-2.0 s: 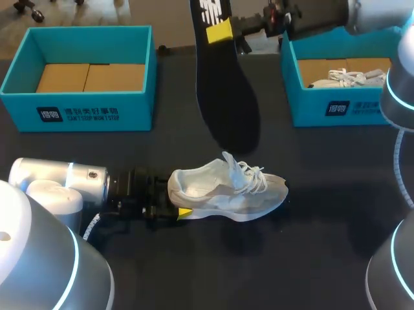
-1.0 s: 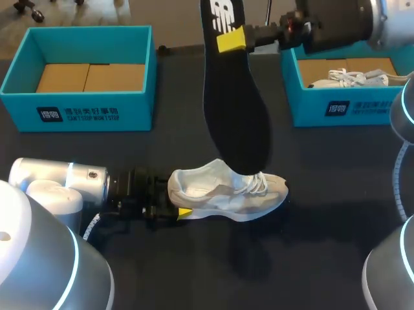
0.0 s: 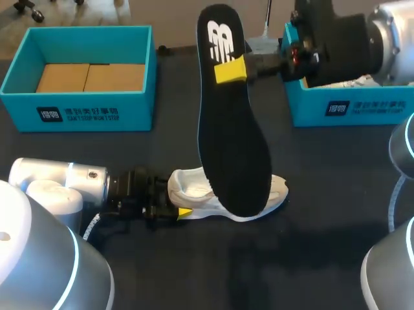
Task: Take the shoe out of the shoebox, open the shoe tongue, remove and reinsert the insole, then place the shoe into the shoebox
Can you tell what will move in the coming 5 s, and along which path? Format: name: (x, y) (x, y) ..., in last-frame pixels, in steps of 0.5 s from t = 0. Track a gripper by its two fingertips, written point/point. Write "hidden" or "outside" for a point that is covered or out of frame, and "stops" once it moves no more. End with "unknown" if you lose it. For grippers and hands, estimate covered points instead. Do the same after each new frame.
black and blue insole: (232, 116) (234, 127) stops
robot's left gripper: (190, 185)/(191, 210) (190, 185)/(191, 210) (190, 185)/(191, 210) (190, 185)/(191, 210) (187, 187)/(189, 214) (175, 183)/(177, 212) (167, 173)/(168, 202) (164, 169)/(165, 197) (158, 168)/(162, 196) (160, 157)/(164, 185) (166, 155)/(170, 181)
robot's right gripper: (215, 78)/(215, 78) (219, 89)/(219, 89) stops

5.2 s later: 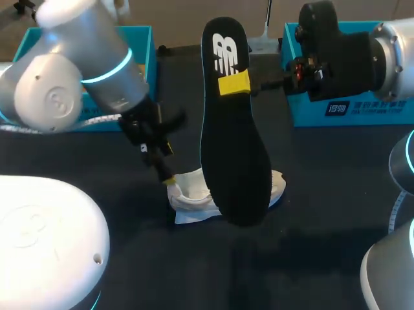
robot's left gripper: (168, 156)/(173, 182) (171, 156)/(178, 183) (170, 158)/(179, 186) (173, 161)/(182, 189) (184, 151)/(194, 177) (201, 151)/(209, 177) (212, 163)/(217, 182) (214, 173)/(220, 190) (211, 168)/(216, 185) (202, 168)/(207, 184) (211, 175)/(213, 185)

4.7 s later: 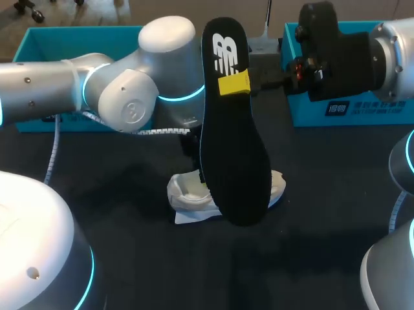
white and beige sneaker: (226, 191) (226, 191) (226, 189) (224, 186) (224, 184) (221, 183) (218, 179) (213, 178) (218, 176) (224, 180) (225, 186)
robot's left gripper: (205, 173)/(208, 184) (214, 177)/(215, 182) (216, 179)/(216, 180) (220, 171)/(220, 172) (220, 166)/(219, 167) (216, 168)/(215, 169) (222, 164)/(220, 164) (219, 164)/(218, 164) (224, 164)/(223, 163) (233, 169)/(232, 169) (233, 177)/(232, 177)

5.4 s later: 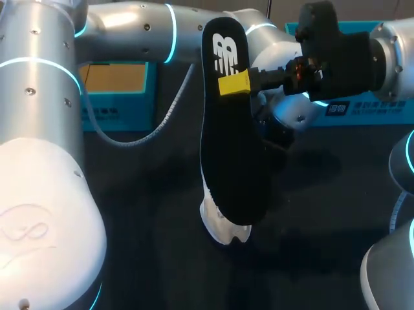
black and blue insole: (234, 127) (234, 127) (234, 127) (239, 114) (257, 109) (275, 105) (284, 100) (278, 96) (273, 93) (270, 88) (264, 81)
robot's left gripper: (241, 182)/(227, 176) (257, 165)/(228, 158) (260, 138)/(228, 136) (254, 112)/(220, 115) (242, 101)/(205, 106) (235, 89)/(198, 98) (233, 83)/(198, 99) (228, 77)/(197, 97) (224, 80)/(196, 102) (226, 73)/(197, 96) (221, 56)/(201, 85)
robot's right gripper: (219, 89)/(219, 89) (219, 89)/(219, 89) (219, 89)/(219, 89) (231, 72)/(231, 73) (256, 77)/(256, 78) (283, 68)/(283, 69) (289, 62)/(289, 63) (282, 61)/(282, 62) (282, 58)/(282, 59) (277, 56)/(277, 57) (266, 49)/(266, 51)

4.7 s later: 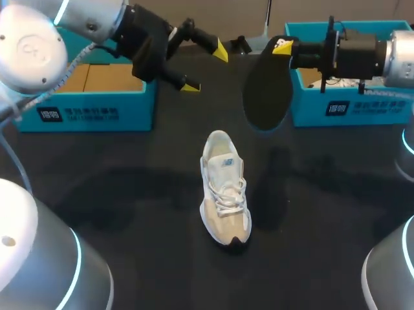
black and blue insole: (269, 85) (261, 79) (252, 75) (243, 72) (237, 68) (235, 65) (229, 63) (223, 60) (218, 58) (214, 57) (211, 56)
robot's left gripper: (226, 60)/(201, 87) (220, 47)/(204, 79) (227, 44)/(216, 77) (233, 46)/(229, 69) (235, 57)/(234, 63) (240, 56)/(239, 58) (235, 53)/(234, 56) (224, 52)/(224, 55) (213, 51)/(212, 54) stops
robot's right gripper: (274, 53)/(274, 55) (262, 49)/(262, 50) (247, 46)/(247, 47) (236, 43)/(236, 45) (236, 41)/(236, 42) (235, 37)/(235, 43) (244, 34)/(241, 68) (266, 41)/(264, 78) (289, 42)/(285, 78) (292, 43)/(288, 79) (292, 43)/(288, 79)

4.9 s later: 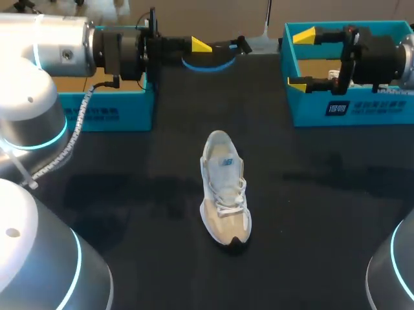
black and blue insole: (210, 56) (214, 56) (218, 56) (222, 61) (226, 75) (230, 86) (232, 91) (234, 96) stops
robot's left gripper: (211, 51)/(211, 55) (214, 48)/(214, 51) (216, 61)/(216, 63) (218, 58)/(218, 59) (222, 66)/(222, 65) (229, 76)/(229, 74) (233, 83)/(233, 81) (236, 84)/(236, 82) (233, 84)/(233, 82) stops
robot's right gripper: (292, 43)/(288, 79) (292, 43)/(288, 79) (292, 43)/(288, 79) (292, 43)/(288, 79) (292, 43)/(288, 79) (292, 43)/(288, 79) (287, 52)/(286, 87) (279, 43)/(289, 79) (275, 33)/(294, 66) (267, 32)/(298, 60) (261, 34)/(300, 55)

